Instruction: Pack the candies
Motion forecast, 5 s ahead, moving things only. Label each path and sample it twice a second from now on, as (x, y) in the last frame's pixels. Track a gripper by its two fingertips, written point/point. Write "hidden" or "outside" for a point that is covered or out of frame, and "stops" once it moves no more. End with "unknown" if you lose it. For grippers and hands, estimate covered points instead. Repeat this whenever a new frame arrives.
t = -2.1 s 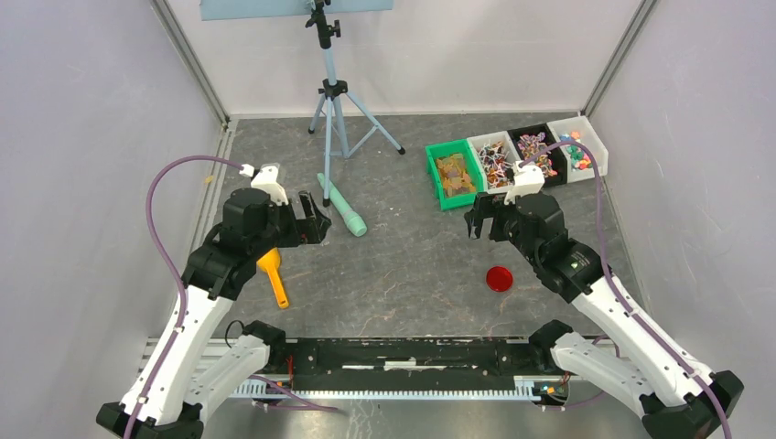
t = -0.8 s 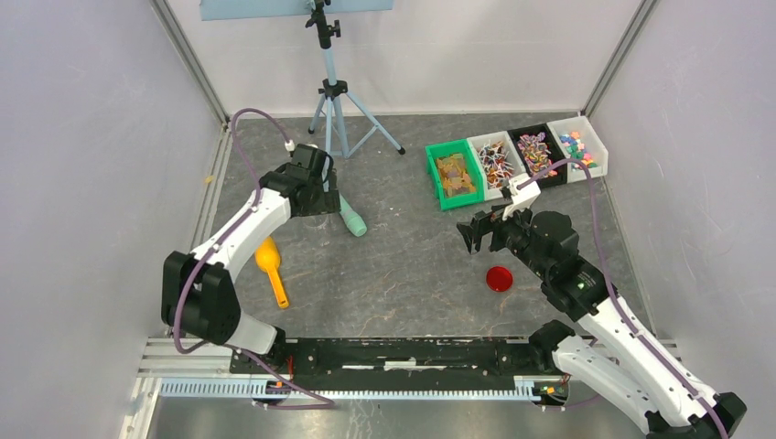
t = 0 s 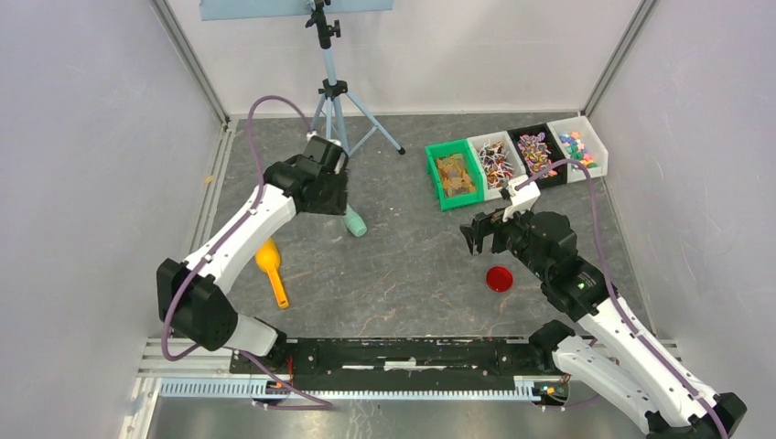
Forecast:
orange scoop: (274, 273) (274, 273) hidden (274, 273) (274, 273) (274, 273) (274, 273) (274, 273) (275, 271) (279, 264) (305, 216)
clear plastic jar: hidden (390, 226) (401, 216) (399, 210) (393, 210) stops
robot's left gripper: (315, 208)/(340, 210) (377, 208)/(400, 215) (397, 204)/(419, 211) (392, 198)/(414, 205) (376, 194)/(406, 203) (352, 171)/(387, 173) (254, 238)/(280, 221) (249, 255)/(275, 236) (255, 261)/(279, 246) (260, 255)/(279, 243) (281, 200)/(297, 186)
robot's right gripper: (461, 225)/(495, 210) (470, 219)/(505, 207) (474, 221)/(510, 210) (475, 221)/(511, 210) (477, 222)/(513, 212) (475, 224)/(510, 213) (471, 231)/(505, 219) (471, 232)/(505, 220) (472, 232)/(506, 220) (470, 232)/(503, 220) (441, 237)/(462, 218)

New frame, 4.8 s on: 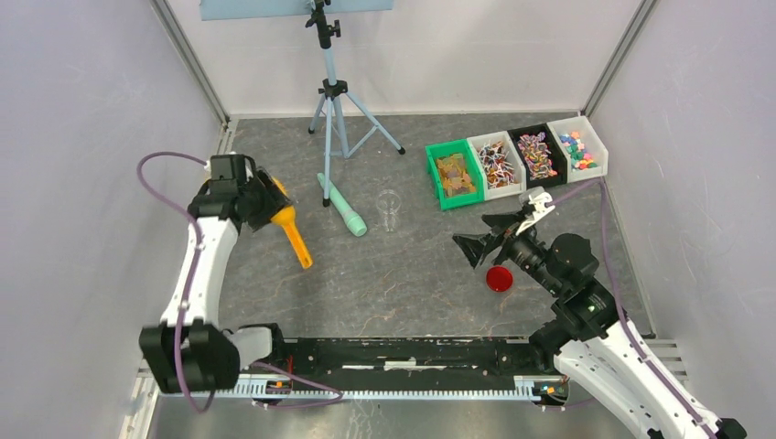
orange scoop: (289, 223) (343, 200) (360, 201) (373, 195) (387, 189) (388, 212) (387, 222) stops
robot's left gripper: (272, 218)/(290, 203) (331, 191)/(340, 185) (358, 195)/(359, 198) (355, 203)/(362, 203) (336, 197)/(356, 189) (340, 205)/(362, 199) (355, 210)/(362, 208) (350, 213)/(350, 213) (353, 210)/(353, 210) (356, 213)/(356, 213) (356, 217)/(356, 217)
robot's right gripper: (452, 235)/(479, 217) (404, 251)/(416, 231) (370, 258)/(374, 239) (384, 243)/(387, 236) (413, 227)/(419, 221) (428, 241)/(432, 232) (424, 249)/(428, 240) (413, 252)/(427, 215) (411, 235)/(421, 201) (413, 237)/(418, 213) (420, 238)/(429, 206)

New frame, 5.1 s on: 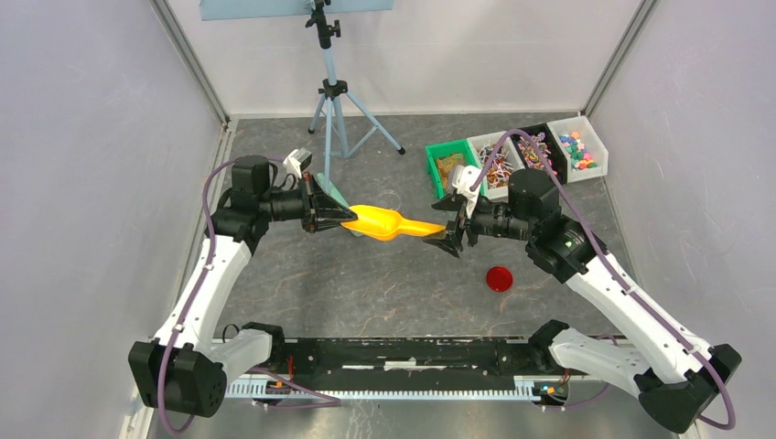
orange scoop: (389, 223) (387, 223) (387, 223) (388, 223) (396, 210) (410, 188) (448, 172) (456, 183) stops
robot's left gripper: (356, 217)/(356, 217) (356, 217)/(356, 217) (356, 217)/(356, 217) (356, 218)/(356, 218) (356, 220)/(356, 220) (335, 217)/(353, 199) (310, 244)/(337, 237) stops
robot's right gripper: (423, 236)/(432, 206) (419, 235)/(424, 212) (416, 237)/(420, 215) (418, 240)/(421, 221) (417, 235)/(418, 227) (428, 215)/(432, 206) (466, 180)/(473, 174) (473, 191)/(480, 186) (470, 192)/(477, 187) (465, 191)/(471, 186) (468, 201)/(475, 196)

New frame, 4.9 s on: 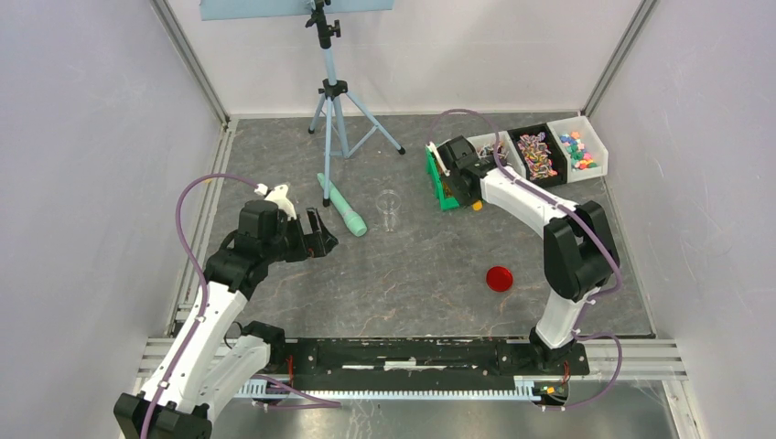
orange scoop: (460, 184) (457, 184) (455, 183) (454, 182) (454, 182) (459, 178) (460, 176) (455, 178) (429, 183) (412, 195) (412, 207)
portion of orange gummy candies: hidden hidden hidden hidden (447, 163) (452, 162) (451, 162) (443, 162) (415, 171) (398, 185) (399, 198)
robot's right gripper: (468, 201)/(474, 196) (468, 202)/(475, 198) (467, 201)/(474, 197) (466, 203)/(473, 200) (466, 206)/(473, 203) (470, 201)/(478, 198) (474, 200)/(482, 197) (469, 205)/(477, 200) (445, 211)/(451, 204) (435, 226)/(440, 219) (435, 230)/(440, 223)

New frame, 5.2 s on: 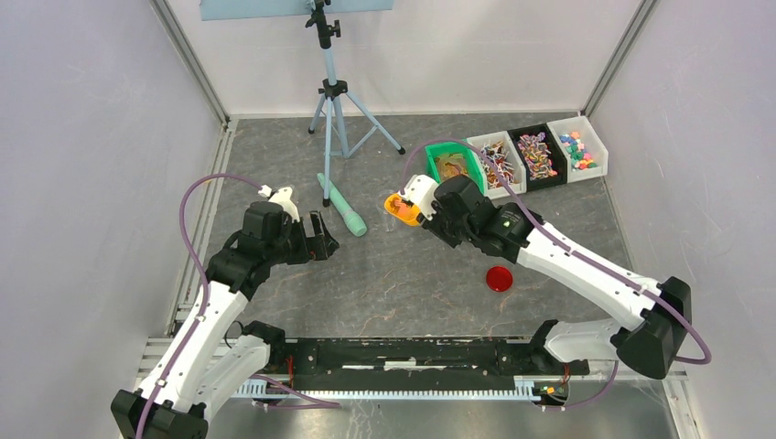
orange scoop: (412, 213) (413, 212) (415, 212) (417, 212) (416, 211) (417, 211) (419, 210) (420, 210) (419, 208) (410, 206) (396, 212)
portion of orange gummy candies: (399, 205) (400, 204) (400, 204) (400, 205) (398, 204) (393, 211) (390, 219) (390, 222) (389, 222) (389, 222) hidden

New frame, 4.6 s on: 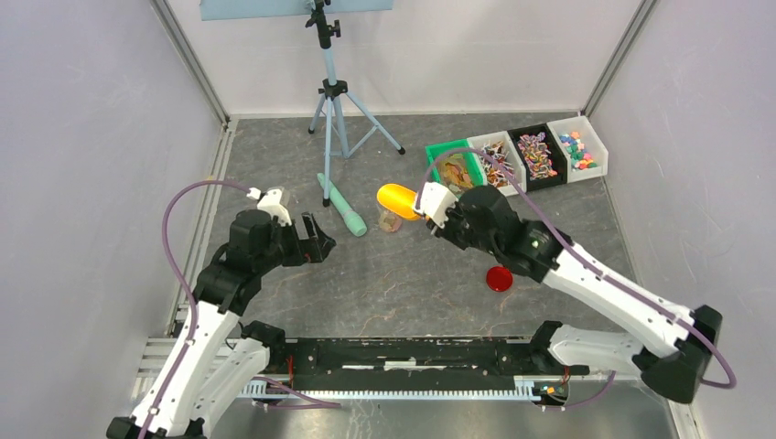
orange scoop: (407, 205) (392, 215) (385, 232) (386, 234) (387, 238) (396, 233) (444, 188) (530, 169) (564, 158) (542, 162) (518, 169)
robot's left gripper: (303, 244)/(333, 241) (312, 230)/(340, 228) (340, 224)/(358, 215) (349, 229)/(356, 224) (351, 234)/(354, 232) (351, 237)/(357, 233) (320, 227)/(347, 220) (309, 243)/(339, 241) stops
robot's right gripper: (439, 224)/(443, 216) (424, 227)/(428, 218) (417, 251)/(419, 242) (417, 251)/(420, 241) (416, 250)/(418, 241) (414, 250)/(417, 241) (446, 198)/(452, 190) (532, 175)/(541, 171) (561, 160)/(570, 157) (541, 167)/(549, 164) (518, 175)/(526, 171)

